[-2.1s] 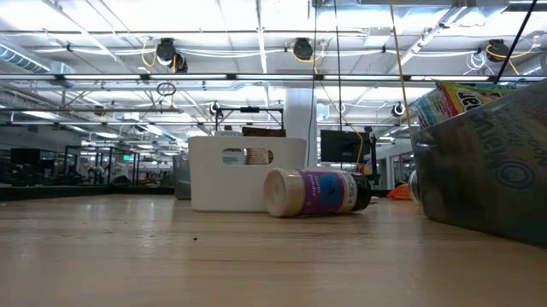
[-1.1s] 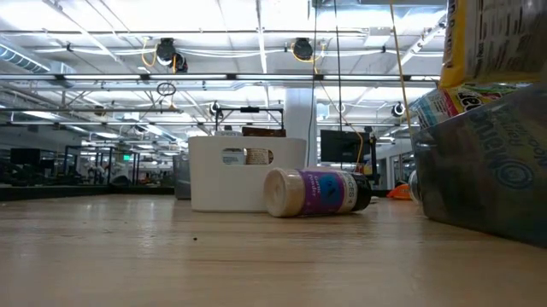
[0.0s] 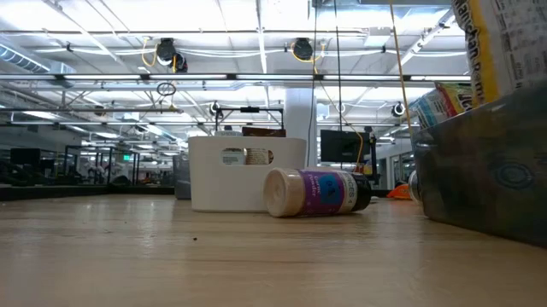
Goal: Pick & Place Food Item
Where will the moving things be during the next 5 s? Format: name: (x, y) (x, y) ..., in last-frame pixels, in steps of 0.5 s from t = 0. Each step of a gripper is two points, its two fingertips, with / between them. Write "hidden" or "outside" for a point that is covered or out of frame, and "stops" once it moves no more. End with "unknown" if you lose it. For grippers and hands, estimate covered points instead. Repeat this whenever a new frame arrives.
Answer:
yellow ramen packet: (523, 64) (523, 68) (523, 83) (520, 104) (515, 115) (516, 117) (518, 135) stops
robot's left gripper: outside outside outside outside outside outside outside outside (296, 4)/outside (261, 52)/(265, 40) (237, 60)/(235, 48)
robot's right gripper: outside outside outside (528, 7)/(528, 7) (523, 26)/(523, 26) (524, 22)/(522, 25) outside outside outside (331, 37)/(337, 53) (324, 42)/(330, 57)

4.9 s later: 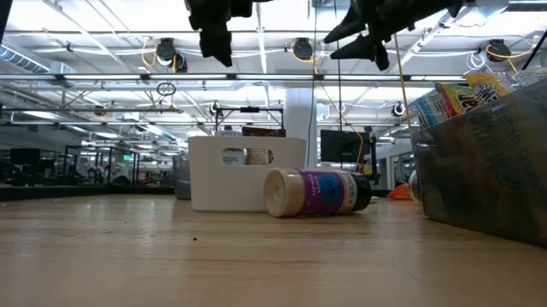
robot's left gripper: (231, 65)/(230, 54) (259, 65)/(257, 49) (280, 54)/(278, 31) (309, 25)/(311, 0) (343, 45)/(354, 22) (339, 72)/(355, 52) (373, 50)/(387, 25) (321, 59)/(340, 32) (325, 63)/(346, 41) (372, 65)/(405, 16) (378, 86)/(407, 45)
robot's right gripper: (324, 41)/(330, 55) (329, 56)/(335, 74) (319, 50)/(324, 68) (330, 41)/(333, 68) (405, 45)/(404, 73) (439, 35)/(429, 69) (445, 25)/(432, 61) (454, 22)/(440, 58) (457, 22)/(442, 58) (462, 23)/(446, 58) (483, 31)/(466, 66)

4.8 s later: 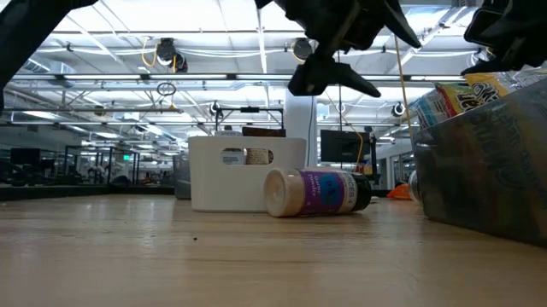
yellow ramen packet: (518, 135) (518, 135) (518, 135) (518, 135) (518, 135) (517, 136) (521, 137) (526, 139) stops
garlic powder bottle with purple label: (317, 193) (317, 193) (317, 193) (317, 193) (317, 193) (321, 193) (320, 193) (318, 193) (324, 145) (336, 43) hidden
robot's left gripper: (375, 89)/(409, 41) (386, 38)/outside outside outside outside outside outside outside outside outside outside
robot's right gripper: (479, 31)/(463, 66) (475, 9)/(456, 45) outside/(403, 36) (369, 68)/(343, 94) (361, 133)/(333, 149) (360, 162)/(334, 173) (368, 178)/(342, 187) (364, 183)/(345, 189) (372, 150)/(351, 160) (372, 37)/(357, 54) (363, 2)/(356, 17)

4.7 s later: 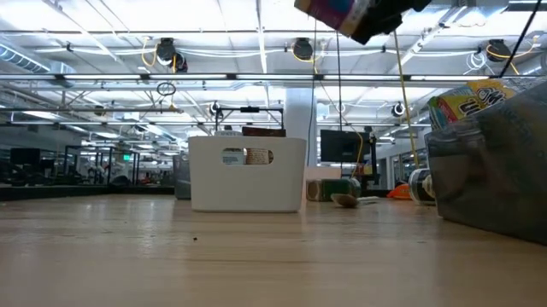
robot's left gripper: outside outside outside (332, 9)/outside (331, 13)/outside (332, 10)/outside (333, 7)/outside (333, 6)/outside (333, 5)/outside (334, 3)/outside outside
robot's right gripper: (367, 20)/(358, 35) outside/(352, 7) outside/(356, 4) (366, 2)/(360, 14) (368, 10)/(364, 21) (369, 11)/(364, 21) (364, 11)/(361, 20) (365, 11)/(362, 21) (365, 11)/(362, 21) (365, 11)/(362, 21) (365, 7)/(360, 21)

